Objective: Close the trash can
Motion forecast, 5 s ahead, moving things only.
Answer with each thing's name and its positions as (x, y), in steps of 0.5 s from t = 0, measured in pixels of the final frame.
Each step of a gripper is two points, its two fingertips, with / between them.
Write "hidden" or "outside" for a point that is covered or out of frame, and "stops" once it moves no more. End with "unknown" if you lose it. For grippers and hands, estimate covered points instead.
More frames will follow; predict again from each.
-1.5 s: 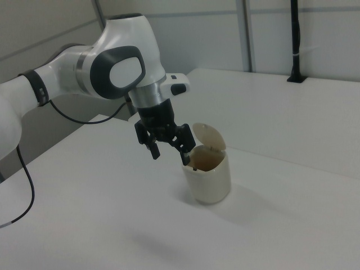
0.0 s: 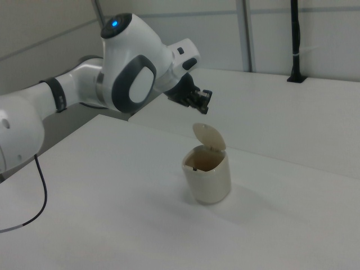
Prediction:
cream trash can lid: (209, 137) (209, 138) (208, 139) (205, 149) (204, 156) stops
gripper: (206, 112)/(206, 112) (215, 116)/(215, 116) (214, 125)/(213, 125) (202, 148)/(202, 148) (197, 163)/(197, 163) (196, 165)/(196, 165) (171, 161)/(171, 160) (180, 164)/(165, 161) (185, 161)/(158, 156) stops

